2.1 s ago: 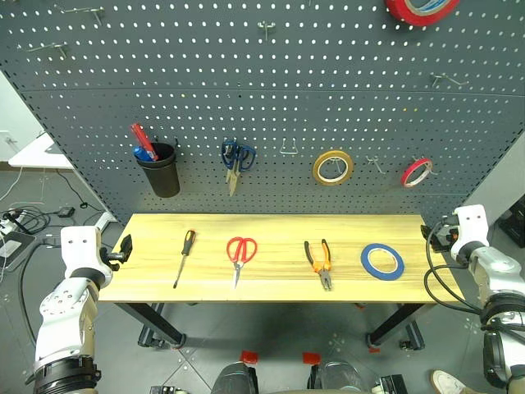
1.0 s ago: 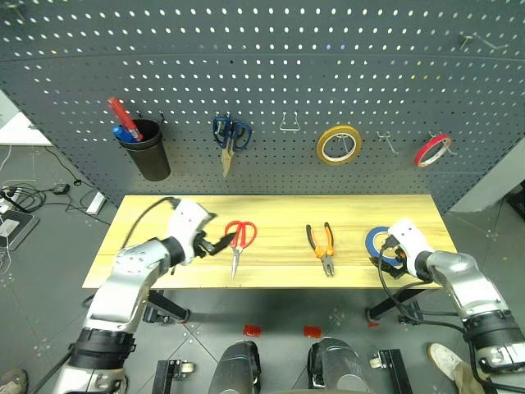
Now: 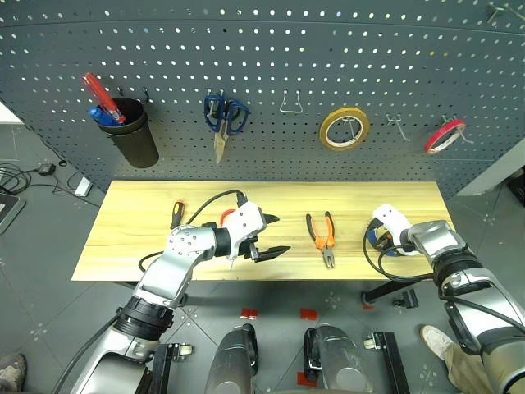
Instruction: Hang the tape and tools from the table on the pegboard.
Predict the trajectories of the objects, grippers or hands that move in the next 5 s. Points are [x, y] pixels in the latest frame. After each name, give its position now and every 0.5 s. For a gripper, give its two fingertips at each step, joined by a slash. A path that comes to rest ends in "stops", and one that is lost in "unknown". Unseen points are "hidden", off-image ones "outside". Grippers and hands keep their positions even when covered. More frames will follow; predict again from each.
blue tape roll: [389, 237] [406, 195] [403, 133] [372, 134] [376, 138] [380, 135] [377, 131] [371, 129] [368, 130] [379, 129] [387, 126]
orange and black pliers: [323, 239] [320, 238] [318, 236] [315, 236] [315, 236] [315, 235] [309, 217] [296, 175] [269, 82] [256, 29] [266, 50]
red-handled scissors: [235, 235] [232, 235] [232, 234] [227, 235] [227, 235] [227, 234] [224, 235] [220, 237] [220, 236] [222, 234] [225, 230]
black and orange screwdriver: [173, 231] [169, 233] [169, 232] [163, 235] [164, 234] [162, 234] [159, 235] [155, 237] [155, 238] [157, 235] [159, 231]
left gripper: [290, 247]/[280, 218] [309, 212]/[295, 184] [311, 197]/[293, 169] [278, 230]/[265, 202] [228, 284]/[221, 253] [232, 279]/[225, 248] [229, 265]/[218, 237] [216, 240]/[196, 218] [206, 205]/[178, 190] [218, 175]/[188, 158] [228, 180]/[199, 163]
right gripper: [382, 245]/[390, 243] [397, 213]/[405, 210] [383, 160]/[398, 156] [343, 185]/[384, 177] [303, 241]/[336, 237] [310, 241]/[329, 238] [309, 226]/[319, 223] [296, 189]/[307, 185] [268, 111]/[280, 106] [255, 56]/[267, 52] [262, 78]/[281, 74]

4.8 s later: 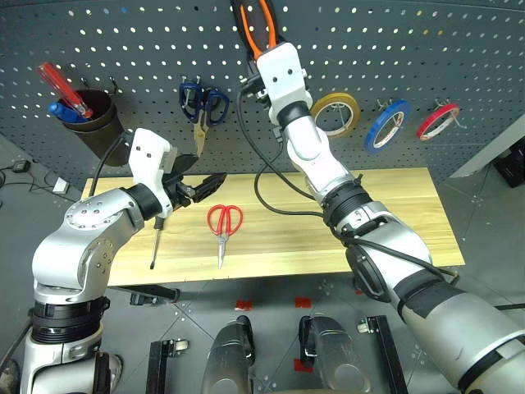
blue tape roll: [386, 126] [387, 126] [389, 126] [389, 127] [389, 128] [389, 129] [386, 131] [384, 133] [381, 134] [378, 132] [376, 132]
orange and black pliers: [261, 41] [273, 62] [281, 80] [282, 81] [283, 82] [283, 83] [282, 86] [282, 90] [279, 92] [274, 91] [274, 91]
red-handled scissors: [224, 231] [225, 230] [226, 230] [227, 230] [229, 230] [230, 231] [231, 233] [232, 234] [231, 236] [211, 208] [192, 162]
left gripper: [227, 173]/[199, 156] [230, 190]/[200, 175] [224, 218]/[189, 207] [225, 226]/[200, 219] [226, 235]/[210, 230] [226, 241]/[219, 240] [228, 244]/[221, 242] [229, 246]/[223, 244] [228, 248]/[222, 246] [207, 223]/[201, 222] [188, 179]/[182, 179]
right gripper: [260, 67]/[272, 63] [266, 95]/[294, 91] [268, 144]/[310, 137] [264, 175]/[299, 163] [259, 205]/[288, 188] [255, 230]/[278, 209] [254, 233]/[277, 210] [253, 236]/[276, 212] [254, 238]/[275, 211] [252, 235]/[273, 200] [243, 204]/[270, 170]

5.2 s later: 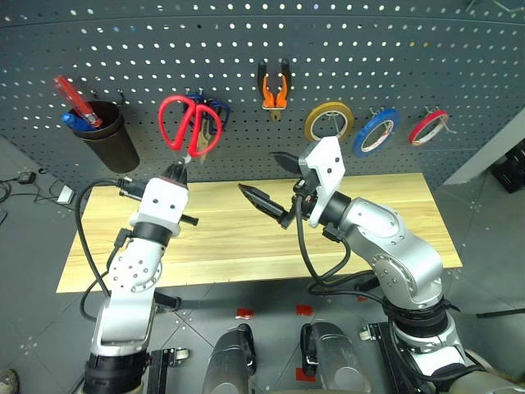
blue tape roll: [376, 132] [371, 131] [369, 129] [379, 123] [381, 114] [374, 121] [363, 134] [359, 143] [348, 143] [336, 142] [333, 144]
orange and black pliers: [275, 91] [268, 91] [264, 89] [271, 78] [267, 65] [264, 75] [264, 94] [264, 105] [252, 108] [239, 109] [239, 112]
red-handled scissors: [188, 144] [200, 133] [189, 134] [189, 124] [186, 117] [185, 124] [190, 136] [191, 143] [180, 148] [171, 151] [177, 153]
black and orange screwdriver: [159, 236] [156, 238] [152, 239] [153, 231] [147, 227] [116, 215] [67, 195] [27, 90] [50, 54] [64, 97] [84, 136]
left gripper: [184, 162]/[178, 161] [199, 166]/[185, 164] [193, 225]/[147, 220] [159, 222]/[109, 220] [157, 218]/[133, 217] [122, 205]/[112, 205] [73, 185]/[62, 185] [31, 81]/[17, 82] [54, 41]/[39, 42] [71, 78]/[44, 78] [112, 102]/[42, 100]
right gripper: [239, 185]/[270, 154] [231, 187]/[264, 156] [227, 201]/[260, 171] [199, 217]/[231, 183] [202, 222]/[232, 185] [202, 215]/[231, 178] [200, 203]/[229, 167] [190, 194]/[222, 158] [182, 190]/[216, 152] [184, 187]/[218, 150] [197, 190]/[231, 156]

